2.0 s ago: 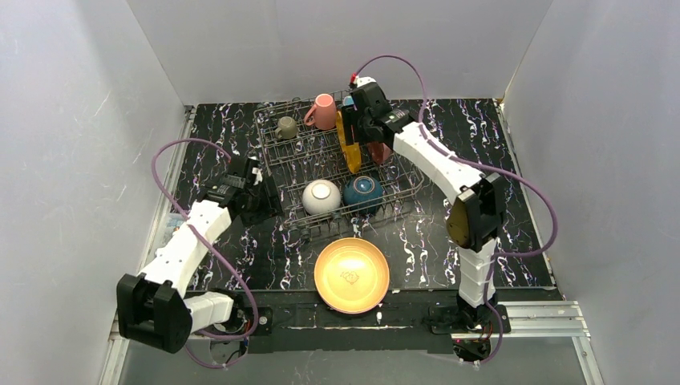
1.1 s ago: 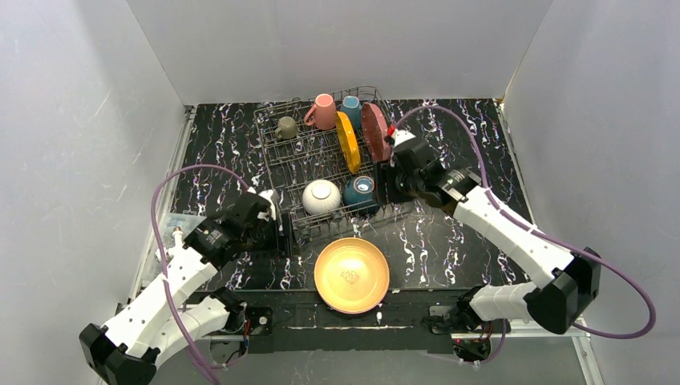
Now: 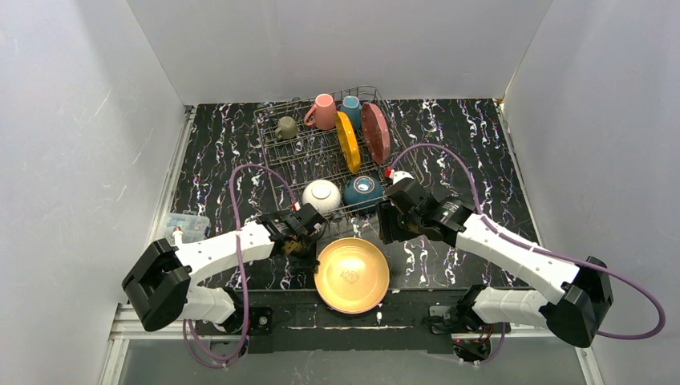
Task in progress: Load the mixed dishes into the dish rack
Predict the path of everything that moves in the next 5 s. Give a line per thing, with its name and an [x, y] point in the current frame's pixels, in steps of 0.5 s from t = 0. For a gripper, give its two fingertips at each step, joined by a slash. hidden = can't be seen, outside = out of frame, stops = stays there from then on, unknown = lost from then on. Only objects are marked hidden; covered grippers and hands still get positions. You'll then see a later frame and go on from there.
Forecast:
pale yellow plate: [352, 274] [353, 269] [353, 261] [354, 258] [351, 257] [335, 212] [319, 167] [310, 143] stops
robot's left gripper: [316, 271]/[317, 271] [318, 266]/[318, 266] [317, 255]/[317, 255] [316, 254]/[316, 254] [314, 255]/[314, 255] [278, 227]/[306, 233] [260, 232]/[292, 241] [256, 236]/[287, 246] stops
robot's right gripper: [380, 236]/[399, 231] [382, 233]/[401, 229] [377, 239]/[398, 233] [375, 252]/[393, 246] [370, 248]/[373, 247] [355, 194]/[359, 193] [330, 136]/[335, 134] [322, 131]/[327, 130] [320, 135]/[324, 134] stops

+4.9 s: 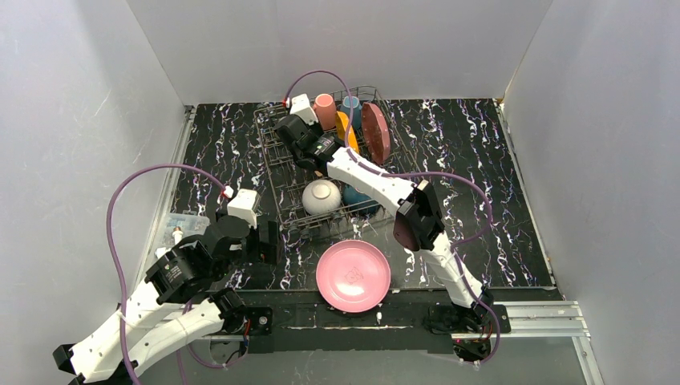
robot's right gripper: [321, 138]/[325, 137] [320, 139]/[325, 138] [310, 143]/[326, 140] [304, 146]/[324, 142] [303, 144]/[324, 141] [301, 142]/[321, 140] [297, 140]/[319, 138] [296, 140]/[319, 138] [294, 141]/[320, 139] [290, 146]/[318, 143] [289, 149]/[317, 145]

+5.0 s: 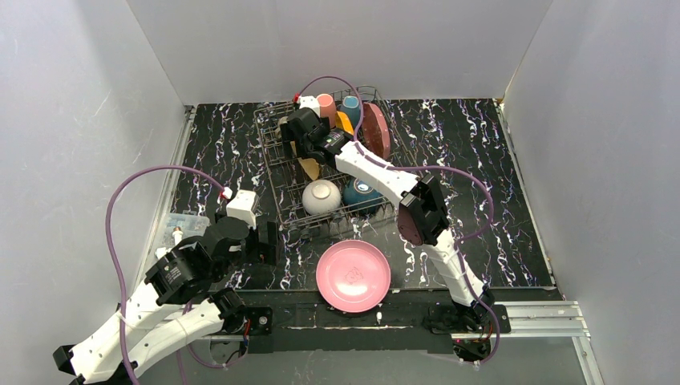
robot's left gripper: [251, 233]/[283, 242] [252, 233]/[283, 242] [252, 233]/[283, 242] [252, 234]/[283, 242] [250, 233]/[282, 242] [251, 234]/[283, 242] [254, 234]/[285, 243] [281, 252]/[311, 259] [301, 284]/[331, 286] [316, 292]/[328, 290] [329, 283]/[329, 283]
robot's right gripper: [289, 149]/[317, 145] [292, 145]/[320, 142] [300, 141]/[329, 139] [303, 143]/[331, 142] [302, 140]/[331, 139] [300, 124]/[329, 121] [312, 141]/[340, 136] [360, 175]/[389, 169] [387, 250]/[411, 244] [379, 263]/[397, 262] [378, 271]/[394, 273]

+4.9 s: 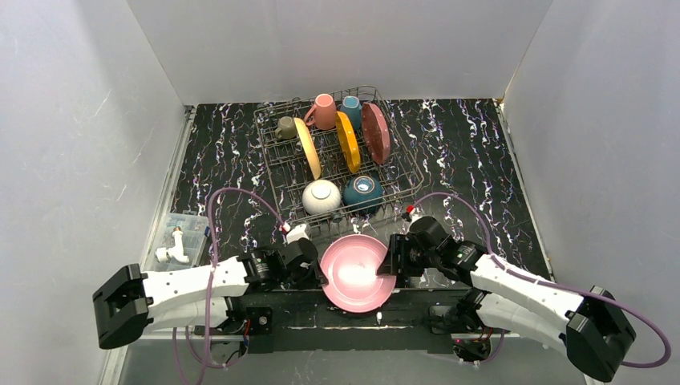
light pink plate: [358, 273] [357, 272] [356, 257] [355, 237] [353, 222] [370, 221] [382, 222] stops
robot's left gripper: [327, 281]/[327, 281] [325, 280]/[325, 280] [318, 274]/[330, 274] [284, 235]/[314, 235] [284, 219]/[312, 217] [259, 218]/[289, 215] [264, 216]/[293, 211] [273, 219]/[300, 213] [280, 220]/[307, 213] [284, 221]/[310, 214] [287, 223]/[313, 217]
robot's right gripper: [378, 271]/[392, 272] [375, 262]/[384, 263] [378, 258]/[380, 258] [380, 224]/[383, 224] [381, 216]/[385, 215] [407, 218]/[411, 218] stops

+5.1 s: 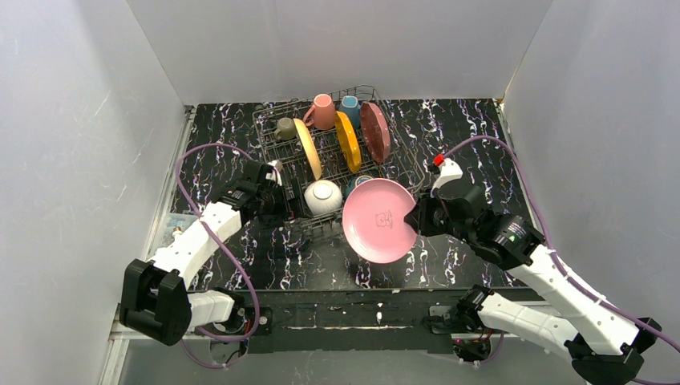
light pink plate: [379, 220] [382, 220] [385, 220] [388, 216] [385, 209] [381, 201] [331, 175] [297, 161] [289, 165] stops
robot's left gripper: [286, 222]/[312, 216] [294, 227]/[320, 224] [302, 230]/[329, 229] [309, 231]/[336, 231] [306, 231]/[333, 232] [294, 224]/[322, 228] [248, 221]/[281, 226] [241, 232]/[272, 239] stops
robot's right gripper: [406, 217]/[410, 217] [407, 217]/[411, 217] [411, 218]/[416, 217] [414, 214]/[418, 213] [414, 210]/[418, 210] [403, 191]/[407, 190] [341, 164]/[345, 162] [308, 150]/[313, 147] [300, 157]/[304, 154] [300, 156]/[304, 154] [298, 163]/[302, 161]

